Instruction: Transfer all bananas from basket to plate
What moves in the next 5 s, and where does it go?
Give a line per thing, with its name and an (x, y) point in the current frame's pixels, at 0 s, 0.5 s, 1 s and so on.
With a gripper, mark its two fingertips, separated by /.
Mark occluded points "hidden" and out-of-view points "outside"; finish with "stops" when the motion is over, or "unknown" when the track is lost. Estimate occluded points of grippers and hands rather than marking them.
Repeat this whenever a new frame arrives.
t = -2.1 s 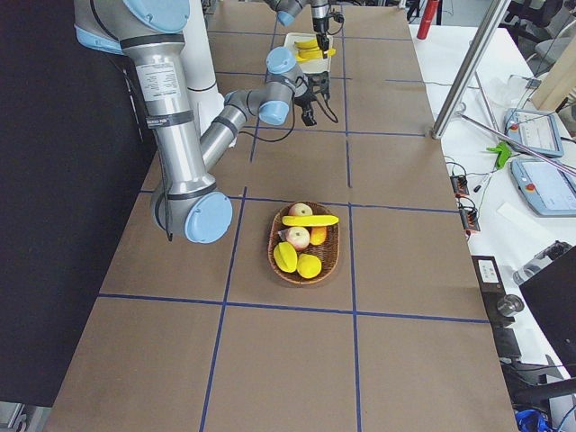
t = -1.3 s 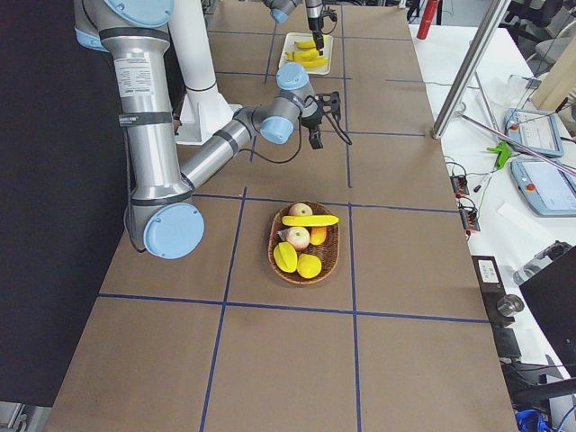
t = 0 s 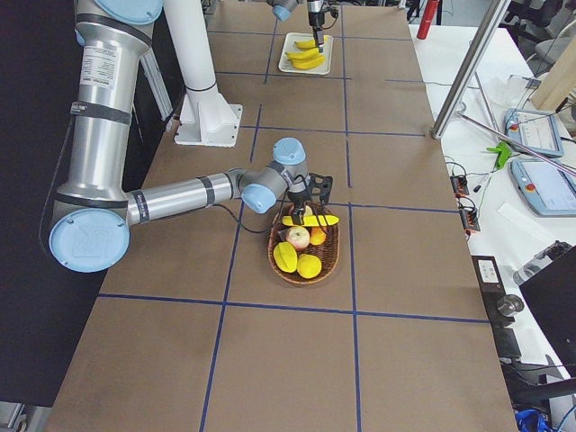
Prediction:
yellow banana: (311, 220) (310, 220) (310, 219) (313, 203) (320, 170) (327, 137) (321, 123) (314, 109) (307, 95) stops
robot's left gripper: (315, 51)/(318, 56) (316, 51)/(319, 56) (316, 52)/(319, 56) (316, 52)/(319, 57) (317, 53)/(320, 57) (322, 57)/(327, 61) (321, 67)/(329, 66) (314, 81)/(322, 78) (316, 89)/(324, 85) (312, 97)/(320, 93) (313, 99)/(316, 97)
robot's right gripper: (308, 200)/(302, 222) (304, 205)/(299, 227) (302, 215)/(299, 227) (304, 207)/(302, 217) (310, 174)/(309, 185) (318, 137)/(317, 147) (308, 110)/(308, 119) (300, 94)/(300, 103) stops

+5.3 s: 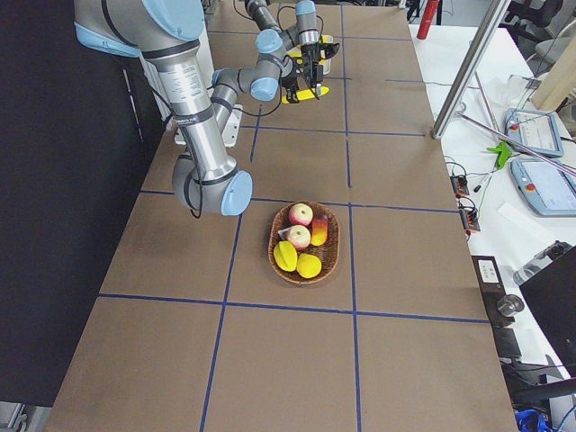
yellow banana: (305, 95) (313, 88) (317, 79) (315, 63) (312, 48) (311, 41) stops
robot's left gripper: (314, 99)/(317, 97) (321, 93)/(324, 92) (327, 60)/(330, 60) (315, 40)/(317, 41) (312, 38)/(314, 40) (315, 31)/(319, 35) (321, 22)/(323, 27) (320, 2)/(319, 9) outside/(315, 2) stops
robot's right gripper: (297, 89)/(297, 102) (297, 78)/(297, 98) (308, 82)/(307, 104) (321, 99)/(320, 121) (331, 134)/(334, 155) (344, 172)/(353, 195) (339, 232)/(352, 259) (321, 251)/(328, 282) (317, 269)/(322, 302) (313, 278)/(316, 311) (317, 272)/(316, 305)

